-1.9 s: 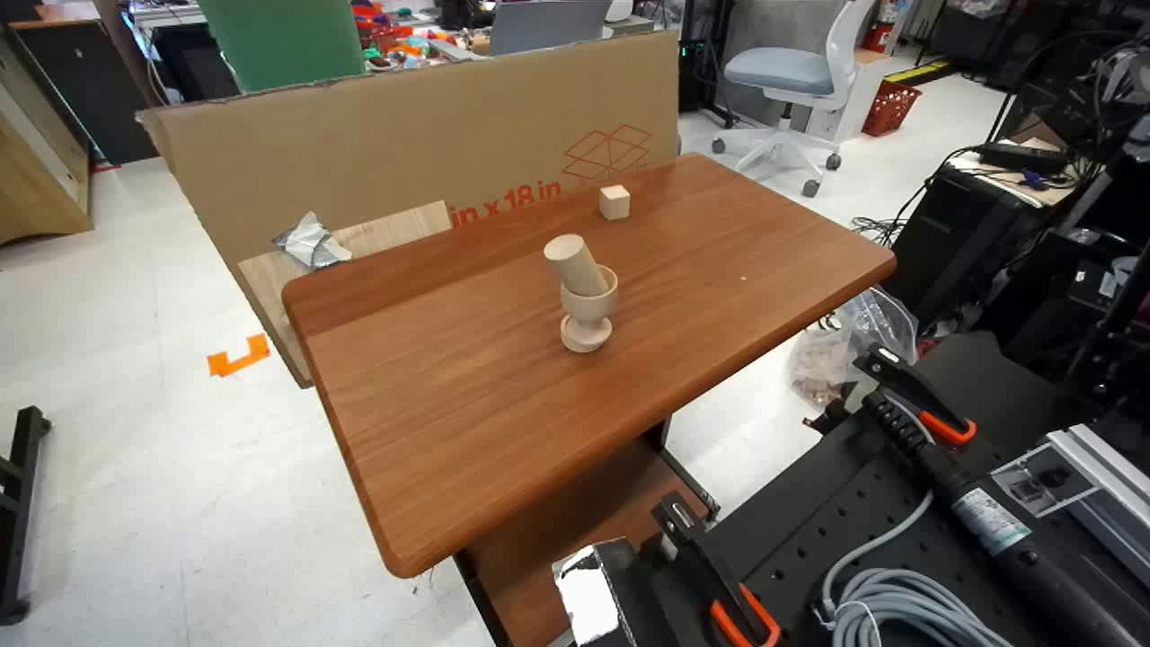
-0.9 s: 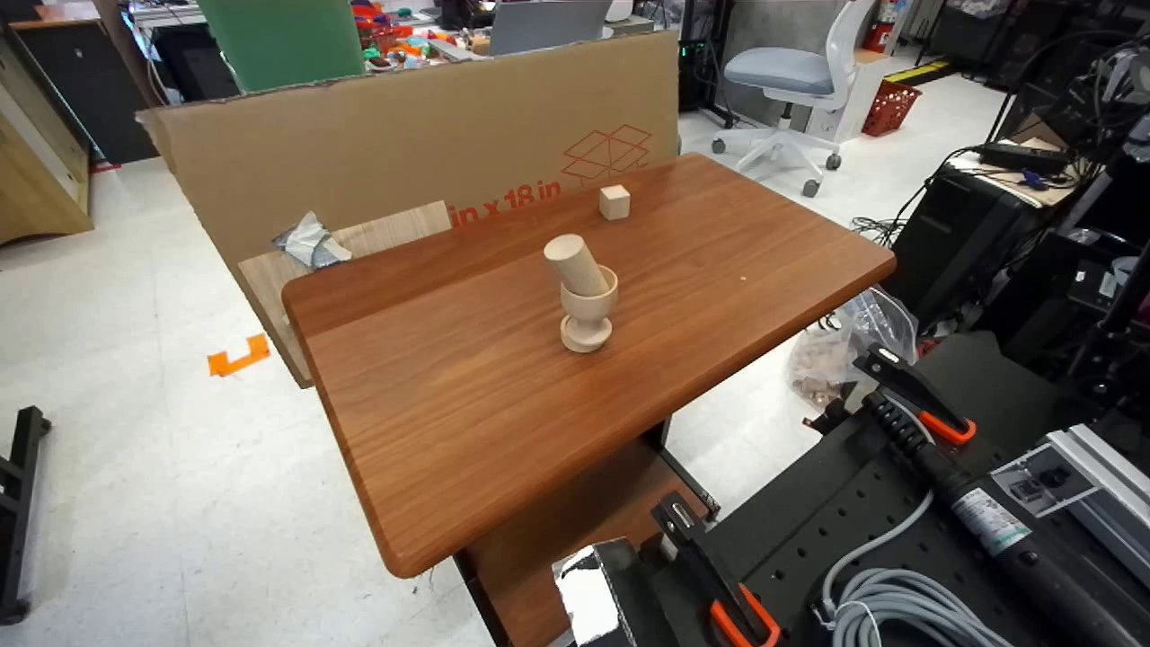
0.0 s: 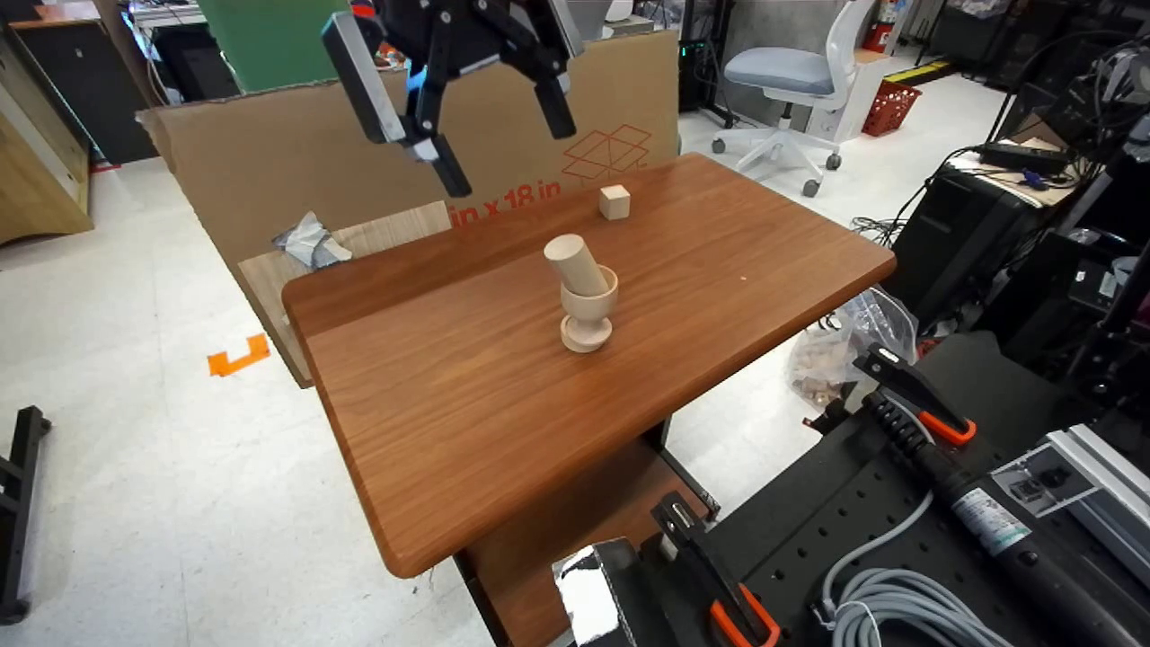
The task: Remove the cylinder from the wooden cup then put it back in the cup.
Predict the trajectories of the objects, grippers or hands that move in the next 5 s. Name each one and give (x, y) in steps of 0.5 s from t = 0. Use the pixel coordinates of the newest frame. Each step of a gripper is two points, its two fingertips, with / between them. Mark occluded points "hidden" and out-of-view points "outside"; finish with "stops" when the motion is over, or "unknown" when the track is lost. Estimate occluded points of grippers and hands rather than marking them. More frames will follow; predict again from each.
wooden cylinder: (579, 271) (579, 271) (579, 271) (579, 271) (579, 271) (579, 273) (574, 244) (592, 131) (626, 122) (626, 188) (613, 222)
gripper: (565, 137)/(471, 192) (573, 170)/(486, 228) (596, 192)/(515, 251) (605, 222)/(533, 286) (594, 256)/(561, 287) (594, 259)/(568, 283) (590, 234)/(561, 259) (605, 115)/(570, 135) (656, 96)/(624, 110) (642, 194)/(613, 206) (629, 217)/(602, 229)

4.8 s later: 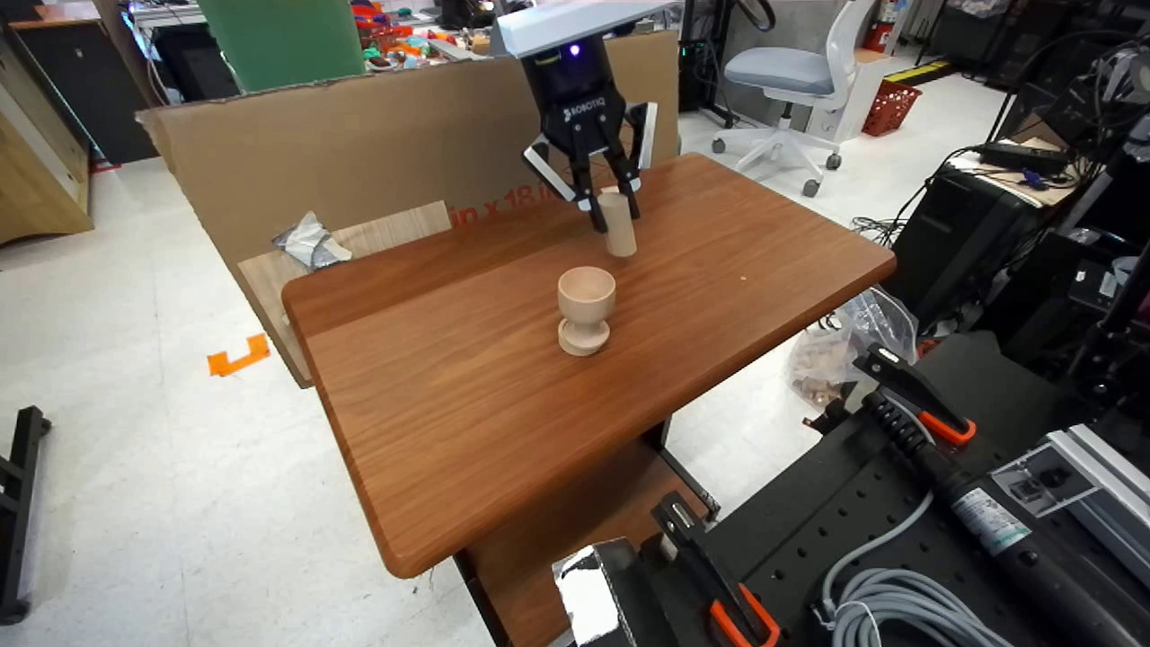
gripper: (633, 218)/(606, 230) (623, 217)/(596, 228) (620, 224)/(594, 235) (625, 201)/(565, 225) (593, 112)/(510, 134) (596, 43)/(500, 53) (637, 121)/(551, 138) (659, 184)/(582, 210) (656, 193)/(584, 224) (644, 211)/(604, 232) (632, 214)/(607, 228)

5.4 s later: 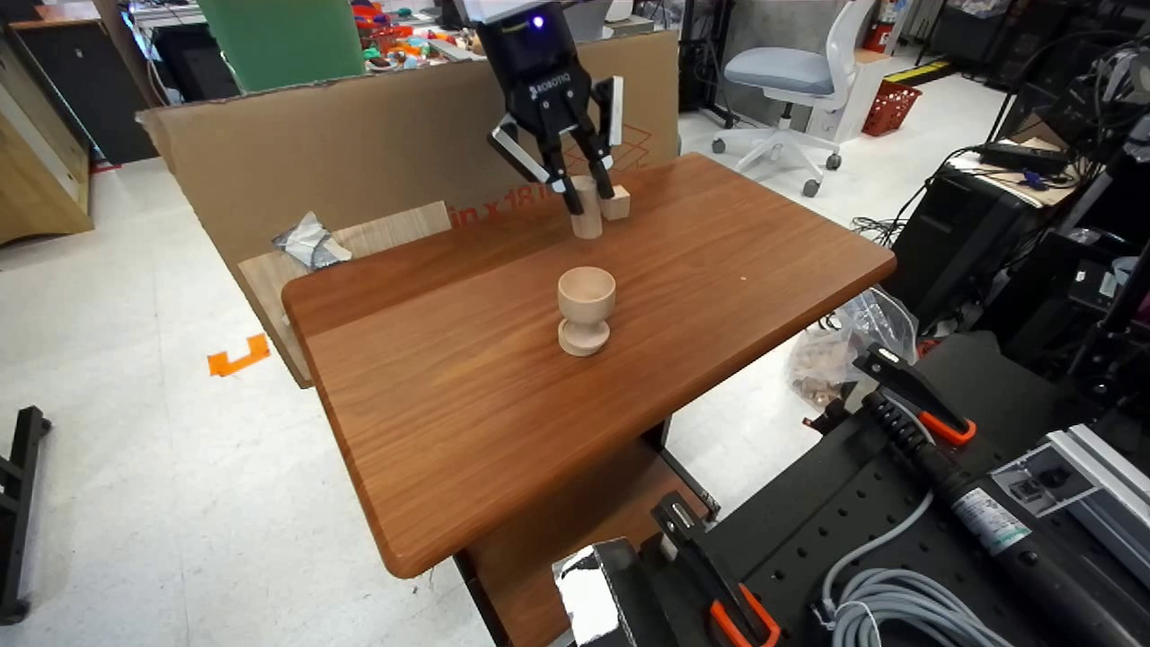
wooden cylinder: (584, 207) (521, 171) (521, 183) (546, 212) (573, 239) (580, 244) (580, 248) (579, 251) (579, 255) (579, 263) (579, 275)
gripper: (607, 197)/(581, 211) (540, 155)/(508, 172) (553, 162)/(517, 182) (578, 203)/(543, 224) (605, 226)/(570, 248) (612, 231)/(575, 254) (605, 234)/(569, 256) (607, 238)/(570, 259) (608, 243)/(571, 265) (607, 248)/(570, 270) (626, 225)/(537, 276)

